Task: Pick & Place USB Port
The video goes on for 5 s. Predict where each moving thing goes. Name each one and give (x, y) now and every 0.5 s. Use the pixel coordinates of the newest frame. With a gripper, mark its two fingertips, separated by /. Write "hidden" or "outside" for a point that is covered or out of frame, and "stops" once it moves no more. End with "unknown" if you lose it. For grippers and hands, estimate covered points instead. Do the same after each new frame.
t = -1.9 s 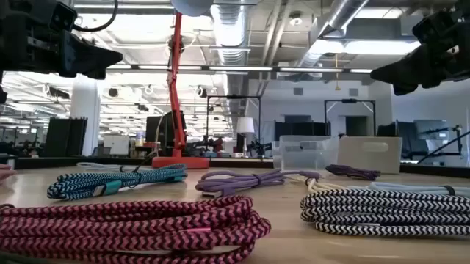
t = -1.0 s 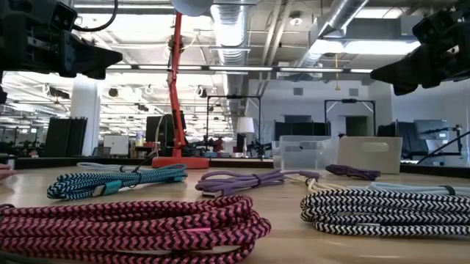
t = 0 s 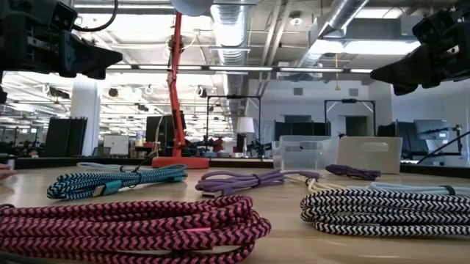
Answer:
robot's left gripper: (121, 59)/(121, 59) (123, 52)/(122, 52) (132, 58)/(132, 58) (132, 57)/(132, 57) (130, 47)/(130, 47) (143, 37)/(142, 37) (174, 35)/(174, 35) stops
robot's right gripper: (370, 78)/(370, 78) (368, 78)/(368, 78) (365, 78)/(365, 78) (365, 77)/(365, 77) (366, 72)/(366, 72) (371, 41)/(371, 41) (350, 46)/(350, 46) (355, 95)/(355, 95) (365, 120)/(366, 120) (354, 135)/(357, 136) (350, 164)/(354, 164)

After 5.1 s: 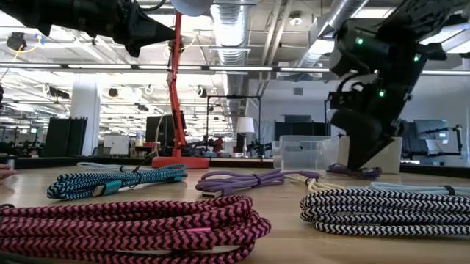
dark purple braided cable: (354, 172) (348, 170) (339, 150) (349, 111) (362, 104) (363, 109) (365, 129) (366, 142) (366, 146) (366, 148) hidden
robot's right gripper: (351, 169)/(355, 167) (348, 177)/(350, 176) (340, 147)/(341, 147) (356, 109)/(356, 109) (365, 105)/(365, 105) (363, 107)/(364, 107) (363, 130)/(363, 130) (365, 144)/(365, 144) (363, 145)/(364, 145) (360, 144)/(363, 143) (356, 142)/(357, 142)

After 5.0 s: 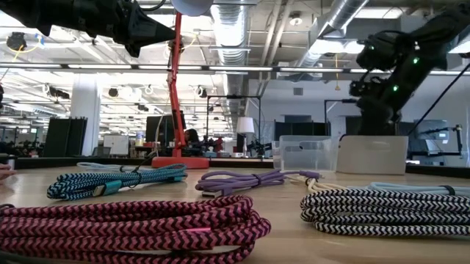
robot's right gripper: (356, 142)/(357, 142) (341, 106)/(342, 105) (373, 99)/(370, 102) (427, 85)/(419, 90) outside outside outside outside outside outside outside

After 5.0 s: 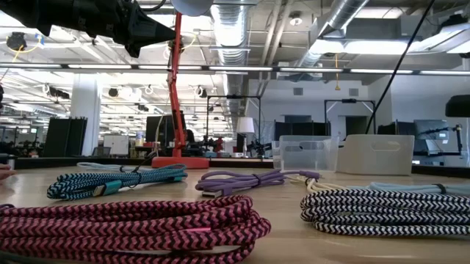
green cable: hidden hidden (429, 79) (404, 83) (391, 87) (380, 96) (368, 114) (360, 138) hidden hidden hidden
robot's right gripper: outside outside (446, 94)/(445, 94) (412, 89)/(412, 89) (395, 90)/(395, 90) (383, 104)/(383, 104) (371, 119)/(371, 119) (367, 145)/(367, 145) (362, 149)/(366, 147) (343, 125)/(346, 125) (353, 105)/(350, 107)

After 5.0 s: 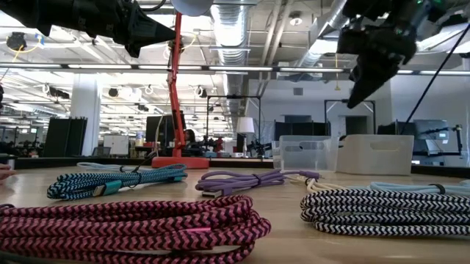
robot's right gripper: (353, 105)/(350, 107) (382, 91)/(374, 95) (389, 76)/(377, 84) (376, 82)/(366, 88) (342, 98)/(343, 97) (346, 118)/(352, 116) (358, 148)/(363, 145) (363, 158)/(369, 154) (362, 149)/(367, 147) (366, 140)/(370, 138) (365, 157)/(369, 154)

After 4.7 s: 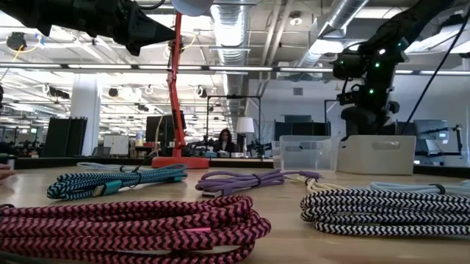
green cable: hidden hidden hidden (358, 131) (333, 108) (310, 125) (306, 146) (306, 156) stops
robot's right gripper: (361, 144)/(366, 142) (368, 165)/(372, 161) (368, 163)/(369, 162) (361, 135)/(361, 135) (332, 106)/(332, 106) (309, 126)/(309, 126) (303, 141)/(303, 141) (301, 140)/(303, 140) (302, 125)/(303, 125) (314, 106)/(310, 107) (386, 120)/(380, 122)

